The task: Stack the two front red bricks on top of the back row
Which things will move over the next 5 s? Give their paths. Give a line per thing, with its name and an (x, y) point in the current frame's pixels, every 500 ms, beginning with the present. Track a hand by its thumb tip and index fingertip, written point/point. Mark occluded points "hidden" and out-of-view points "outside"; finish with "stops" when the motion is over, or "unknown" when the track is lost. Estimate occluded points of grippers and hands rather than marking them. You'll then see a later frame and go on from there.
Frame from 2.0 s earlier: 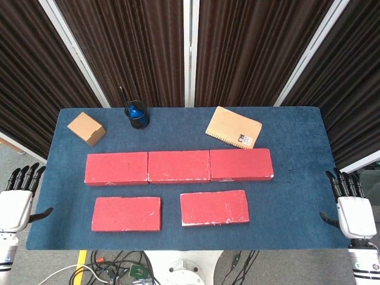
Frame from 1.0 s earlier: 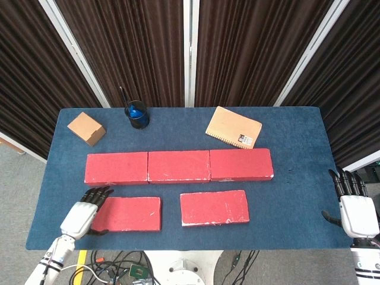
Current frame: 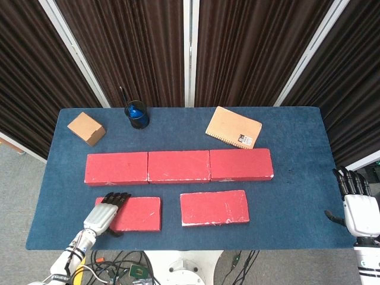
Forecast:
red brick: (126, 214) (127, 209) (124, 184) (132, 163) (139, 163) stops
left robot hand: (121, 235)/(131, 195) (121, 229)/(130, 189) (116, 204)/(123, 163) (128, 181)/(133, 144) (135, 181)/(140, 145) (136, 182)/(143, 146) stops

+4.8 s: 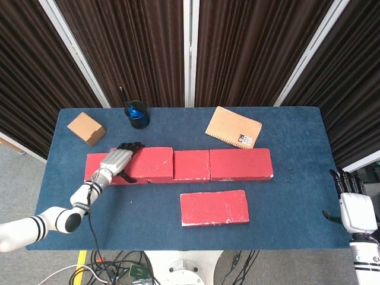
red brick with white scuffs: (214, 208) (214, 208) (214, 208) (214, 208) (214, 208) (214, 208) (213, 207) (212, 207) (213, 203) (224, 169) (217, 164)
left robot hand: (136, 180)/(145, 145) (138, 178)/(145, 141) (135, 184)/(145, 145) (93, 190)/(94, 147) (64, 204)/(57, 162) (56, 210)/(47, 168) (53, 214)/(43, 172) (52, 216)/(43, 174) (53, 217)/(43, 175) (53, 217)/(44, 175) (55, 214)/(44, 172)
right robot hand: (322, 211)/(330, 170) (322, 210)/(329, 169) (316, 211)/(321, 170) (294, 216)/(288, 176) (261, 222)/(244, 185) (241, 224)/(221, 188) (226, 224)/(206, 189) (223, 224)/(204, 189) (225, 221)/(205, 185) (239, 189)/(220, 150) (231, 182)/(212, 145)

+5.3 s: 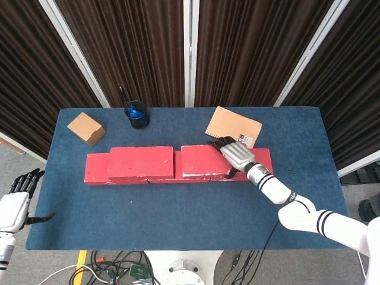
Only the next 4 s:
red brick with white scuffs: (213, 162) (209, 162) stops
right robot hand: (226, 177)/(207, 142) (221, 177)/(202, 142) (218, 177)/(201, 142) (218, 178)/(200, 144) (217, 178)/(199, 144) (216, 178)/(198, 144) (216, 178)/(199, 144) (222, 179)/(204, 144) (236, 179)/(220, 141)

